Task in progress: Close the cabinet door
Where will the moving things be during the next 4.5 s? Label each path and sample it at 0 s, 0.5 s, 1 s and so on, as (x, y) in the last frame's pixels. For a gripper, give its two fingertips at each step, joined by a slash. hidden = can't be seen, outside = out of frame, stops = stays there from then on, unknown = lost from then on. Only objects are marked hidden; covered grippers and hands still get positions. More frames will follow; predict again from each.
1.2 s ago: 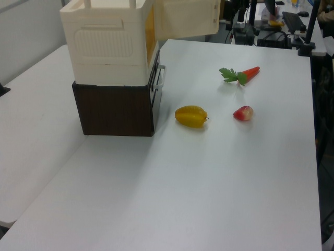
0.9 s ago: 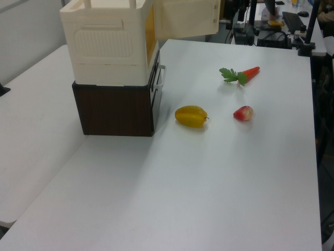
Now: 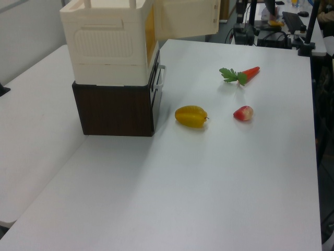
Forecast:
cream cabinet door: (188, 17) (188, 17) (188, 17) (188, 17) (183, 22) (174, 29) (161, 32) (151, 33) stops
black robot gripper: (239, 22)/(241, 22) (242, 12)/(244, 12) (232, 9)/(234, 8) (219, 14)/(221, 13) (215, 15)/(217, 14) (202, 22)/(204, 21) (174, 34)/(175, 33) (157, 36)/(156, 34) (155, 38)/(154, 36) (196, 39)/(197, 38)

